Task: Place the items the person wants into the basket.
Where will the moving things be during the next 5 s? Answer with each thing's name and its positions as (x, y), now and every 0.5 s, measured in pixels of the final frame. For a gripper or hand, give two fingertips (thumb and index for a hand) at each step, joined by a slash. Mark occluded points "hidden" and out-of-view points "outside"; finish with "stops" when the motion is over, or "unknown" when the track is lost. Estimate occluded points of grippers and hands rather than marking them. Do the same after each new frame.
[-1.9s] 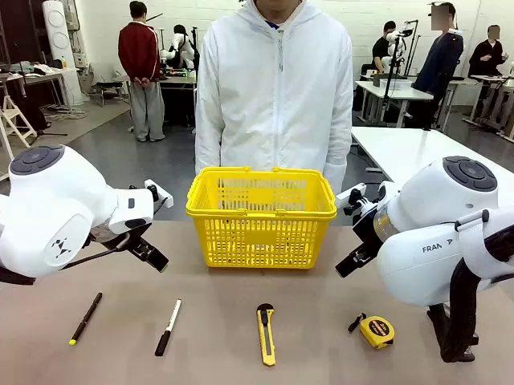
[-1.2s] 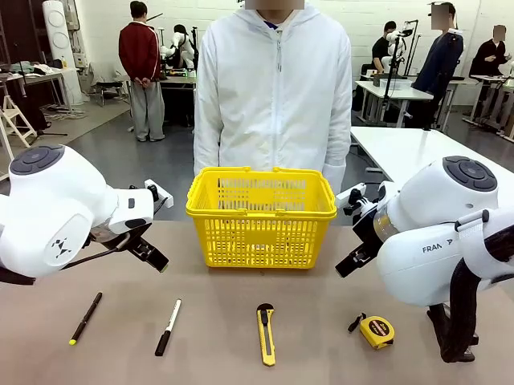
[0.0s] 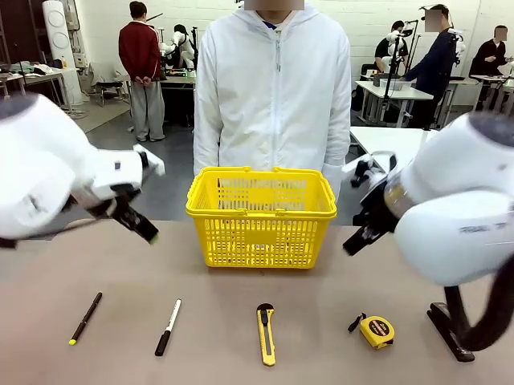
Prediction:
robot's left gripper: (151, 235)/(124, 216) (129, 153)/(100, 131) (128, 155)/(99, 133) (67, 132)/(51, 126) outside outside outside stops
robot's right gripper: (380, 226)/(351, 246) (420, 141)/(381, 166) (421, 142)/(382, 167) (489, 128)/(465, 132) outside outside outside outside outside outside outside/(483, 239)

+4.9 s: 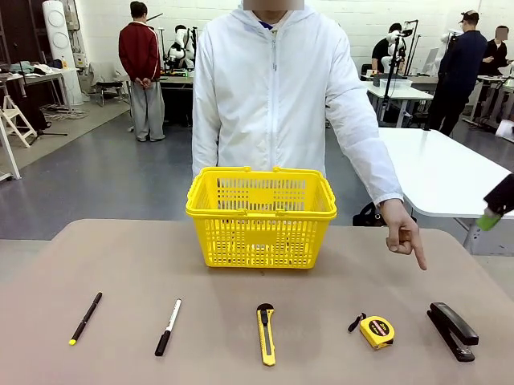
black stapler: (453, 331) (453, 331) (453, 331) (453, 331) (453, 331) (453, 331) (456, 331) (457, 321) (451, 273) (444, 225) (442, 194)
hand on the right: (394, 249)/(424, 269) (394, 250)/(426, 269) (394, 251)/(426, 270) (395, 252)/(426, 271) (395, 253)/(425, 274) (394, 255)/(423, 274) (383, 245)/(411, 263) (375, 237)/(401, 253) outside outside outside
robot's right gripper: outside/(483, 226) outside/(474, 293) (495, 300)/(457, 301) (496, 301)/(458, 301) (485, 320)/(447, 322) (472, 337)/(446, 338) (464, 332)/(452, 333) (464, 331)/(455, 332) (472, 300)/(458, 303) (456, 196)/(441, 199) (450, 191)/(436, 194)

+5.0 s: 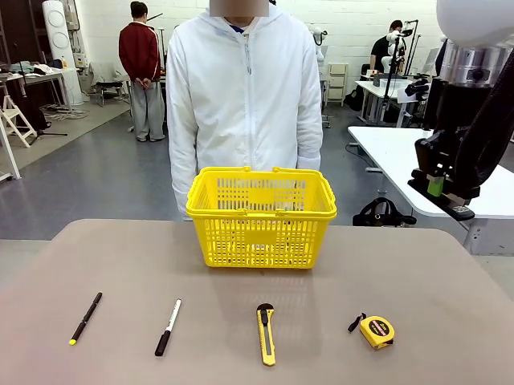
black stapler: (442, 194) (407, 184) (296, 183) (287, 195) (279, 208) (276, 232) (273, 252) stops
robot's right gripper: (450, 191)/(436, 194) (410, 180)/(399, 184) (299, 183)/(295, 187) (284, 191)/(281, 195) (283, 205)/(280, 212) (283, 201)/(279, 211) (287, 189)/(282, 201) (397, 119)/(376, 132) outside/(505, 214) outside/(501, 230) outside

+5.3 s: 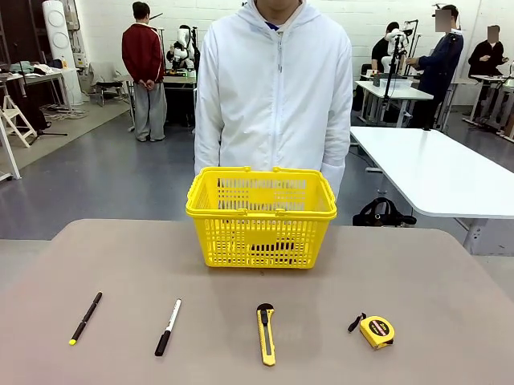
hand on the left: outside outside outside (262, 168)/(271, 183) (268, 201)/(276, 230) (265, 222)/(273, 252) (265, 221)/(271, 251) (264, 220)/(271, 249) (264, 219)/(271, 247) stops
robot's left gripper: outside outside outside outside outside outside outside (68, 96)/(57, 104) (204, 187)/(174, 183) (227, 229)/(185, 221) (229, 229)/(187, 222)

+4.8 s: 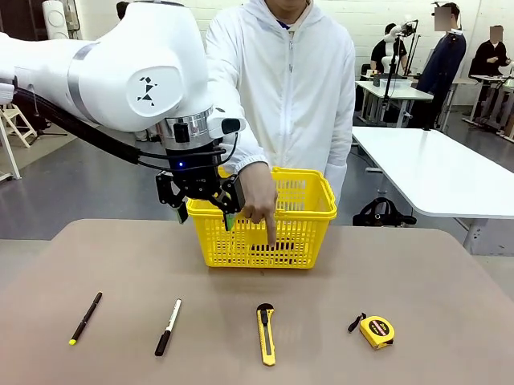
yellow utility knife: (266, 334) (266, 334) (266, 334) (266, 334) (266, 334) (266, 334) (267, 334) (268, 334) (269, 334) (262, 287) (255, 240)
hand on the left: (265, 217)/(272, 245) (265, 217)/(272, 245) (265, 217)/(271, 245) outside outside (263, 212)/(268, 238) (260, 198)/(267, 222) (255, 175)/(264, 194) (251, 152)/(262, 167) outside outside
robot's left gripper: (229, 227)/(187, 221) (230, 230)/(188, 223) (276, 281)/(230, 277) (280, 315)/(235, 312) (287, 324)/(243, 321) (289, 336)/(246, 332) (278, 343)/(257, 341) (273, 342)/(265, 341) (276, 342)/(264, 341) (278, 320)/(266, 319) (257, 233)/(243, 230)

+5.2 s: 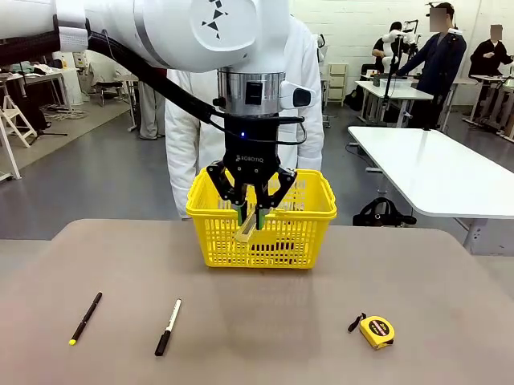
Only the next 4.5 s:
yellow utility knife: (252, 221) (253, 221) (230, 194) (225, 188) (225, 189) (228, 194) (234, 205) (238, 234) (239, 251) (239, 251)
robot's left gripper: (259, 226)/(245, 224) (261, 227)/(247, 225) (228, 198)/(218, 194) (223, 194)/(215, 191) (224, 196)/(217, 193) (227, 199)/(220, 195) (230, 214)/(224, 210) (236, 213)/(225, 206) (243, 211)/(222, 199) (235, 181)/(211, 171)

